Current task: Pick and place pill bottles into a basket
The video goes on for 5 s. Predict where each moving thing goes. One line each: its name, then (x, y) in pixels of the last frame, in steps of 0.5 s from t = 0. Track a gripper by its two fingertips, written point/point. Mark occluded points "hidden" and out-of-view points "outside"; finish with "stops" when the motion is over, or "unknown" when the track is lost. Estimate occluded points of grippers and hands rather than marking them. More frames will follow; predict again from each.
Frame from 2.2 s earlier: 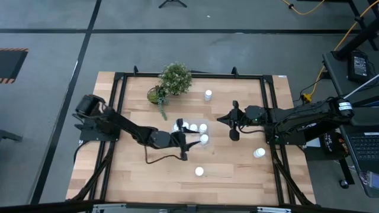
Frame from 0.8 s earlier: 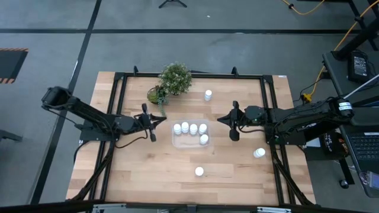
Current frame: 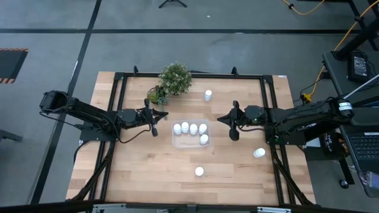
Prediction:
white pill bottle: (208, 95) (208, 95) (208, 95) (208, 95) (208, 95) (208, 95) (208, 95) (208, 95) (208, 95) (213, 95) (210, 103)
robot's left gripper: (169, 113)/(169, 113) (169, 122)/(169, 122) (169, 120)/(169, 120) (168, 118)/(168, 118) (168, 118)/(168, 118) (168, 118)/(168, 118) (168, 119)/(168, 119) (168, 119)/(168, 119) (168, 119)/(168, 119) (168, 119)/(168, 119) (168, 122)/(168, 122)
robot's right gripper: (217, 120)/(217, 120) (216, 114)/(216, 113) (214, 104)/(214, 104) (210, 100)/(211, 95) (210, 100)/(214, 90) (207, 99)/(211, 90) (205, 97)/(210, 88) (206, 96)/(209, 89) (208, 95)/(210, 91) (211, 95)/(213, 90) (208, 103)/(209, 98)

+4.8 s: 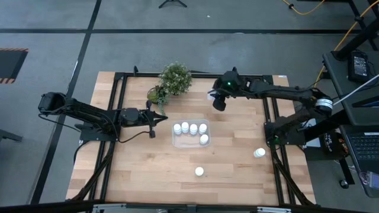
white pill bottle: (212, 95) (206, 114) (202, 127) (198, 132) (194, 137) stops
robot's right gripper: (210, 95)/(212, 90) (205, 116)/(206, 110) (201, 129)/(201, 122) (194, 140)/(194, 133) (193, 143)/(192, 136) (193, 139)/(193, 133) (195, 141)/(195, 135) (195, 143)/(195, 137) (195, 144)/(195, 136) (195, 143)/(195, 136) (196, 139)/(196, 132)

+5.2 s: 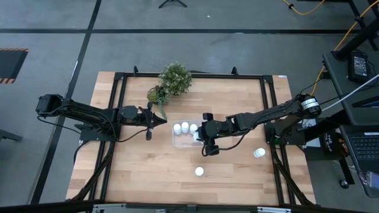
white pill bottle: (197, 135) (197, 137) (196, 139) (196, 140) (196, 140) (195, 140) (194, 141) (195, 142) stops

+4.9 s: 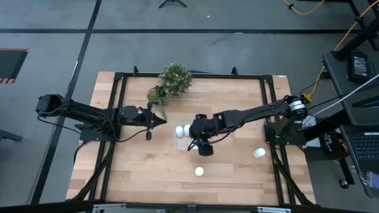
robot's right gripper: (194, 144)/(193, 135) (192, 147)/(191, 138) (192, 147)/(191, 138) (191, 149)/(190, 140) (192, 149)/(191, 140) (192, 149)/(191, 142) (194, 149)/(192, 142) (195, 149)/(194, 142) stops

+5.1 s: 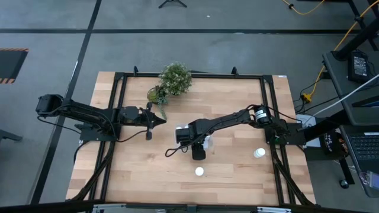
robot's right gripper: (196, 149)/(196, 143) (191, 148)/(190, 142) (189, 146)/(188, 141) (187, 145)/(186, 139) (181, 143)/(180, 137) (179, 144)/(179, 138) stops

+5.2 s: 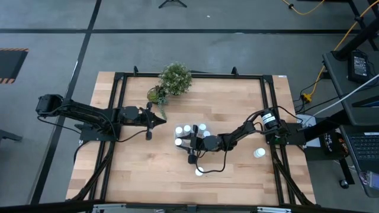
robot's right gripper: (177, 145)/(178, 139) (177, 143)/(178, 137) (177, 144)/(178, 137) (176, 145)/(178, 135) (181, 146)/(182, 136) (212, 145)/(213, 137) (244, 147)/(245, 142) (261, 149)/(262, 148) (262, 151)/(266, 146) (261, 158)/(270, 149) (259, 159)/(269, 150)

